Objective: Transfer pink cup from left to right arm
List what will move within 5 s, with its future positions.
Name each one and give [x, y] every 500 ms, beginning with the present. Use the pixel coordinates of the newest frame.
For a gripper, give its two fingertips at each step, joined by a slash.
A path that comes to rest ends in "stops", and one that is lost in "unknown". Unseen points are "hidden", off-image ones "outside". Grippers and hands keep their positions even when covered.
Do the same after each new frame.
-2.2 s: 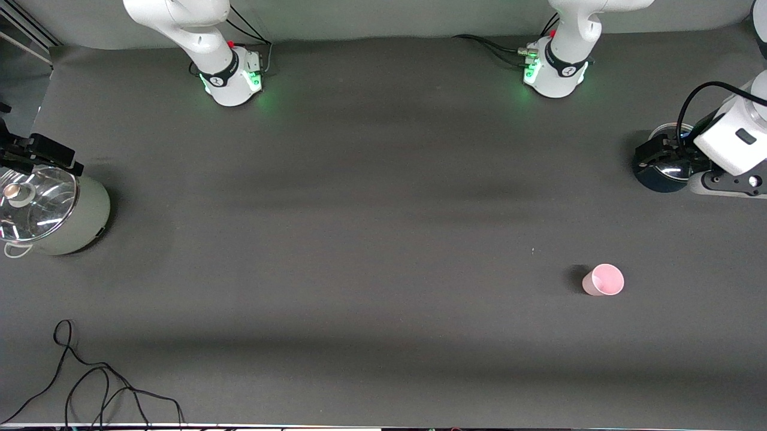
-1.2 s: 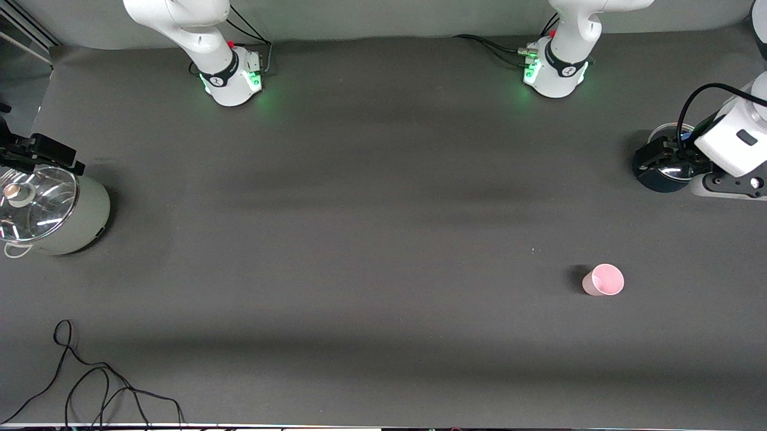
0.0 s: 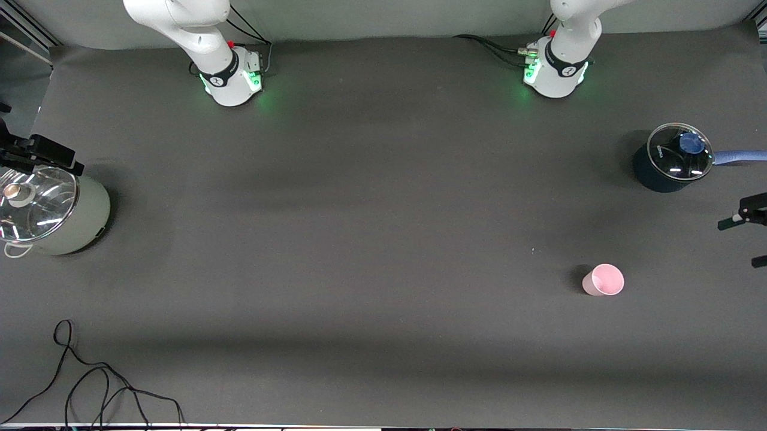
pink cup: [603, 280] [603, 280] [603, 280] [603, 280] [603, 280] [603, 280] [603, 280] [605, 281] [608, 296] [573, 298] [506, 278]
robot's left gripper: [719, 228]/[751, 263] [691, 249]/[709, 285] [650, 256]/[662, 291] [625, 257]/[637, 290] [609, 258]/[622, 290] [597, 265]/[610, 296] [587, 268]/[599, 300] [585, 275]/[594, 296] [594, 285]/[603, 309] [562, 300]/[573, 326] [475, 264]/[490, 291]
robot's right gripper: [34, 170]/[80, 171] [34, 170]/[80, 171] [35, 170]/[80, 172] [35, 170]/[80, 172] [35, 170]/[81, 172] [35, 170]/[81, 172] [35, 170]/[81, 172] [35, 170]/[81, 172] [35, 170]/[81, 172] [36, 172]/[82, 173] [67, 174]/[107, 172]

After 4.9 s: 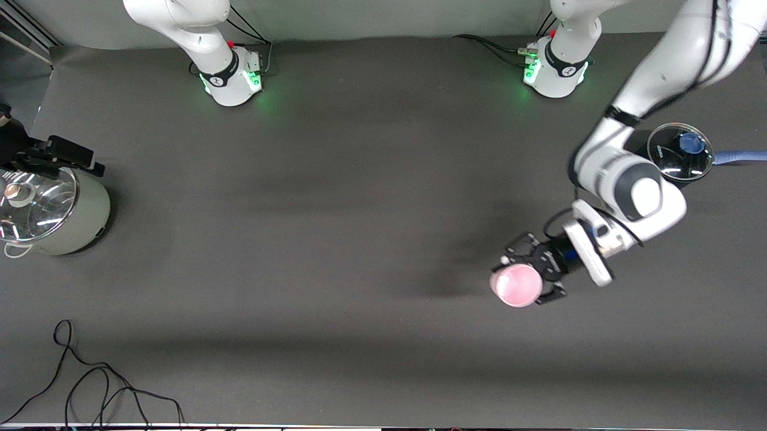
pink cup: [516, 285] [460, 245] [403, 206] [388, 197] [390, 199] [384, 200] [374, 201] [365, 201] [317, 209] [265, 218] [213, 228]
robot's left gripper: [493, 274]/[507, 301] [408, 216]/[422, 243] [376, 190]/[389, 217] [376, 193]/[390, 220] [377, 195]/[391, 223] [378, 196]/[392, 223] [376, 194]/[390, 221] [378, 195]/[395, 227] [383, 194]/[405, 233] [441, 225]/[463, 264] [502, 217]/[517, 257]
robot's right gripper: [59, 174]/[101, 172] [138, 167]/[175, 178] [232, 179]/[261, 207] [317, 163]/[345, 191] [356, 170]/[386, 195] [369, 181]/[387, 195] [376, 189]/[379, 192] [360, 193]/[362, 195] [278, 189]/[280, 190] [188, 199]/[190, 199] [189, 224]/[191, 224]

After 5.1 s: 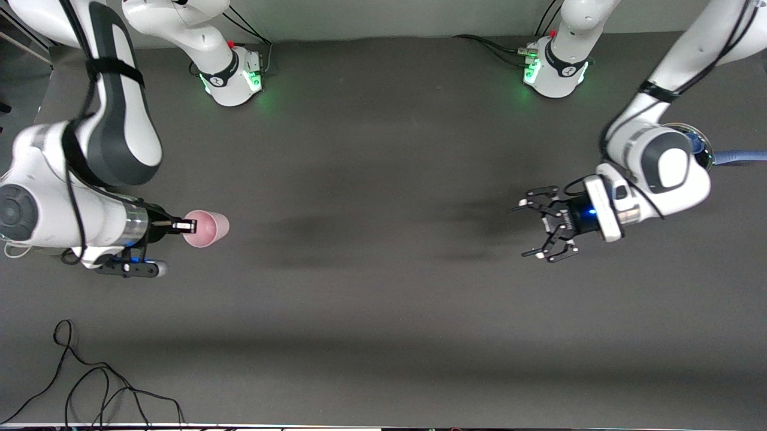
pink cup: [206, 229] [214, 233] [222, 237] stops
robot's left gripper: [510, 213]/[522, 254] [577, 191]/[578, 230] [644, 170]/[648, 207] [653, 163]/[677, 195] [682, 158]/[722, 182] [667, 168]/[717, 179] [646, 169]/[699, 176] stops
robot's right gripper: [191, 227]/[193, 227] [205, 242]/[206, 242] [211, 239]/[213, 239] [201, 230]/[217, 230] [133, 197]/[167, 196] [59, 170]/[98, 169] [44, 166]/[87, 167] [51, 166]/[94, 166] [56, 167]/[99, 166] [51, 168]/[95, 167] [50, 168]/[95, 167]

